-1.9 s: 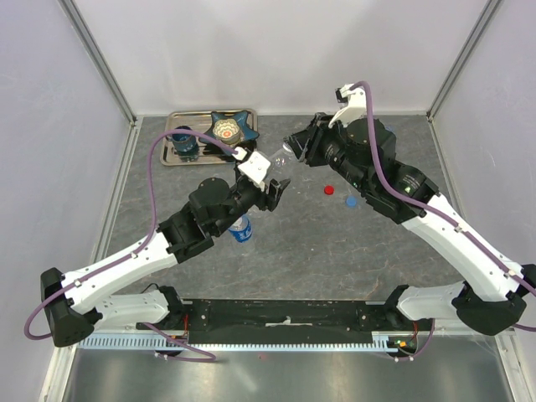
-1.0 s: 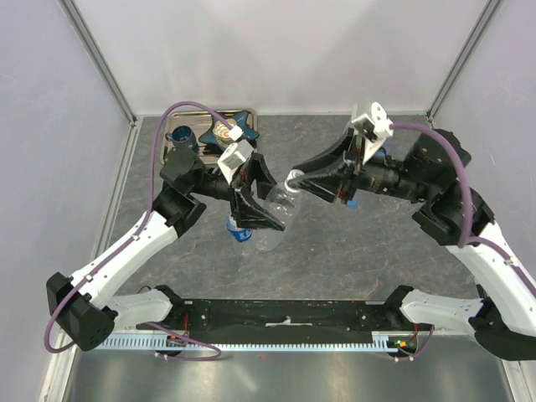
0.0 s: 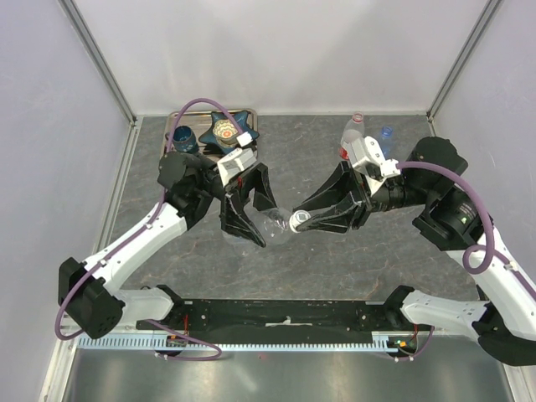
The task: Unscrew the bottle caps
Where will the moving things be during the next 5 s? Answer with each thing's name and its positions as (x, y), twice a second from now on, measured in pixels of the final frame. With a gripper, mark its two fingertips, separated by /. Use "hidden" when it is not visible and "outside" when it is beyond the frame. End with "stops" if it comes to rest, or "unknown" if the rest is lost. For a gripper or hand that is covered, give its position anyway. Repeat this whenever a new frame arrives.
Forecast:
clear unlabeled plastic bottle: (262, 228) (271, 205) (248, 197) (241, 203) (242, 202) (250, 197) (278, 183) (280, 190) (283, 189) (321, 166) (387, 167)
white bottle cap: (301, 219) hidden hidden hidden hidden (319, 220) stops
robot's left gripper: (284, 224)/(267, 242) (290, 203)/(281, 219) (259, 183)/(265, 203) (250, 188)/(259, 207) (249, 188)/(258, 207) (255, 185)/(264, 202) (287, 179)/(293, 195) (292, 182)/(298, 198) (293, 183)/(299, 199) (272, 163)/(289, 183) (231, 157)/(254, 177)
robot's right gripper: (297, 224)/(294, 212) (326, 155)/(333, 147) (331, 218)/(339, 216) (322, 223)/(329, 223) (318, 218)/(326, 217) (309, 167)/(336, 170) (306, 142)/(331, 141) (296, 156)/(310, 155) (301, 159)/(308, 159) (341, 127)/(352, 127) (419, 136)/(430, 142)

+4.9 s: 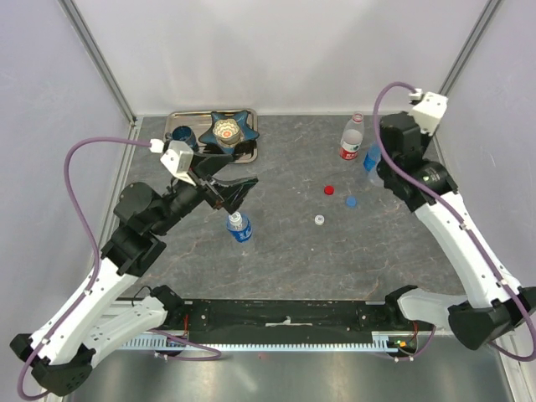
clear unlabeled plastic bottle: (386, 167) (396, 171) stops
robot's left gripper: (234, 156)/(257, 176) (229, 172)/(253, 189) (230, 176)/(253, 193) (232, 177)/(255, 193) (235, 180)/(257, 196) (235, 180)/(257, 196) (237, 182)/(258, 198) (238, 183)/(259, 199) (234, 181)/(257, 194) (169, 169)/(201, 163) (169, 186)/(199, 178)
robot's right gripper: (407, 136)/(418, 141) (429, 148)/(437, 154) (420, 151)/(428, 156) (416, 151)/(424, 156) (409, 150)/(421, 157) (406, 148)/(420, 156) (408, 148)/(418, 153) (403, 145)/(421, 155) (387, 117)/(410, 129) (253, 211)/(276, 197) (219, 226)/(243, 207)

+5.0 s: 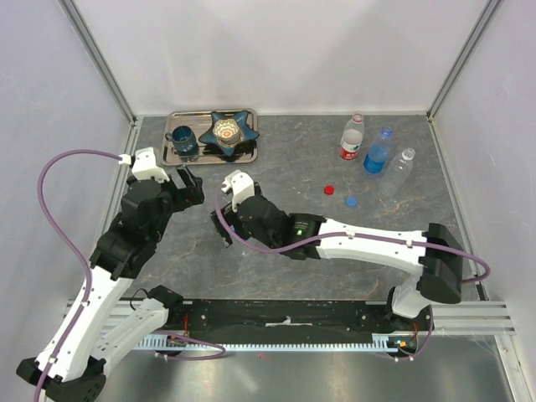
clear bottle with blue and white label: (241, 233) (245, 228) (267, 202) (283, 180) (276, 197) (267, 198) (264, 197) (268, 195) (274, 189) (271, 183) (271, 190)
robot's left gripper: (169, 186)/(199, 179) (172, 190)/(202, 183) (176, 188)/(205, 182) (230, 158)/(249, 167) (267, 170)/(271, 189) (282, 186)/(287, 207) (282, 188)/(286, 203) (284, 186)/(288, 202) (281, 173)/(296, 187) (272, 168)/(291, 181) (271, 170)/(290, 183)
robot's right gripper: (219, 225)/(243, 207) (230, 218)/(245, 209) (245, 209)/(254, 204) (299, 154)/(309, 154) (289, 169)/(297, 168) (280, 166)/(288, 164) (279, 165)/(287, 163) (279, 161)/(300, 155) (290, 136)/(314, 136) (286, 138)/(304, 140) (283, 144)/(294, 144)

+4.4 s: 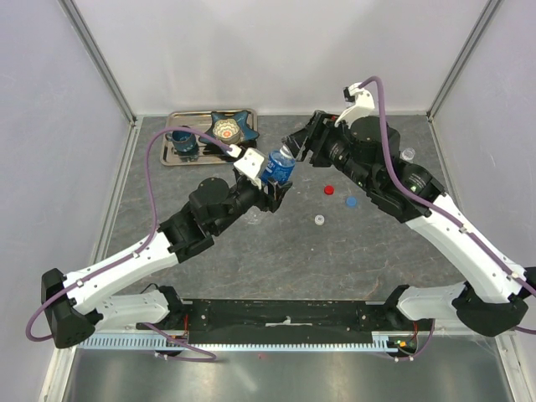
clear bottle with blue and white label: (271, 182) (271, 189) (272, 197) (270, 206) (261, 226) (258, 232) (259, 235) (260, 228) (267, 213) (270, 199) (273, 184)
white bottle cap: (286, 151) (285, 157) (284, 163) (284, 172) (287, 197) (288, 207) (290, 214) (288, 205) (292, 182) hidden hidden
robot's left gripper: (272, 168)/(291, 181) (271, 170)/(290, 183) (272, 173)/(290, 187) (288, 198)/(289, 215) (283, 224)/(273, 241) (281, 231)/(269, 247) (281, 233)/(267, 250) (283, 228)/(271, 246) (285, 210)/(280, 229) (284, 178)/(300, 193) (273, 172)/(292, 185)
robot's right gripper: (286, 138)/(305, 139) (284, 143)/(295, 144) (282, 148)/(290, 148) (277, 166)/(282, 159) (283, 200)/(284, 189) (286, 210)/(285, 198) (289, 217)/(287, 205) (293, 213)/(292, 196) (295, 177)/(308, 151) (284, 139)/(306, 138) (281, 144)/(302, 144)

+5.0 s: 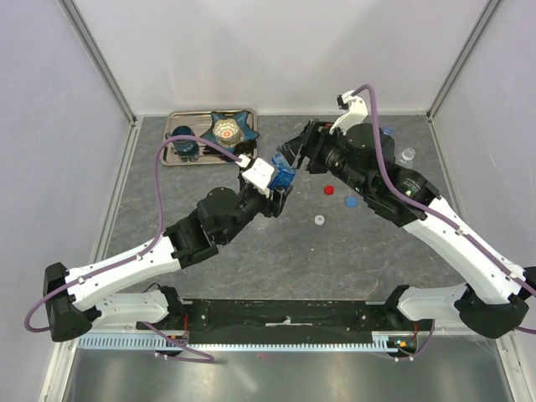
clear bottle with blue and white label: (273, 183) (273, 189) (274, 195) (273, 203) (267, 223) (265, 230) (268, 223) (270, 218) (271, 216) (278, 206) (286, 195)
white bottle cap: hidden hidden hidden (289, 168) (290, 196) (291, 208) (294, 198) (296, 190) (297, 188) (299, 177) (306, 166)
robot's left gripper: (273, 172)/(292, 185) (273, 173)/(291, 185) (278, 175)/(295, 190) (294, 201)/(291, 219) (288, 228)/(274, 245) (286, 231)/(272, 248) (290, 221)/(279, 238) (292, 215)/(283, 232) (293, 214)/(284, 231) (296, 204)/(290, 221) (298, 187)/(306, 204)
robot's right gripper: (280, 146)/(301, 146) (283, 149)/(293, 149) (286, 151)/(295, 150) (283, 176)/(288, 168) (284, 212)/(283, 200) (287, 218)/(284, 206) (289, 203)/(289, 192) (287, 200)/(290, 182) (284, 203)/(293, 171) (287, 164)/(306, 141) (296, 140)/(322, 135)

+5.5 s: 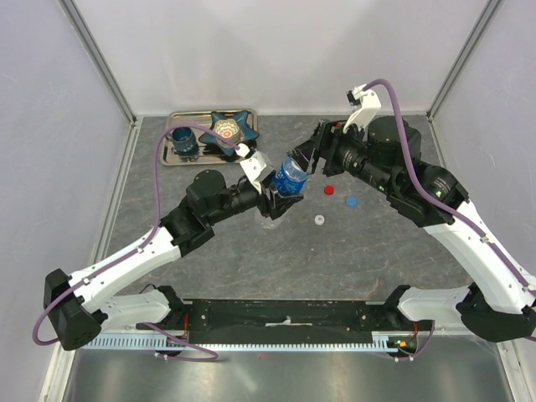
clear bottle with blue and white label: (282, 188) (281, 189) (280, 191) (269, 188) (248, 200) (226, 213) (216, 220) (219, 220) (228, 215) (244, 213) (260, 212)
white bottle cap: (300, 157) (299, 157) hidden (301, 158) hidden hidden hidden hidden (303, 208) stops
robot's left gripper: (291, 177)/(302, 194) (289, 178)/(301, 195) (289, 178)/(301, 195) (286, 179)/(289, 197) (277, 191)/(278, 209) (230, 197)/(240, 216) (226, 204)/(236, 221) (228, 205)/(238, 222) (242, 201)/(252, 217) (277, 198)/(283, 212) (281, 202)/(287, 216)
robot's right gripper: (290, 151)/(313, 147) (292, 155)/(310, 153) (296, 158)/(303, 156) (297, 160)/(303, 155) (325, 159)/(334, 157) (310, 206)/(317, 204) (302, 205)/(309, 204) (295, 206)/(310, 204) (291, 135)/(317, 135) (281, 168)/(303, 161) (274, 182)/(284, 177)

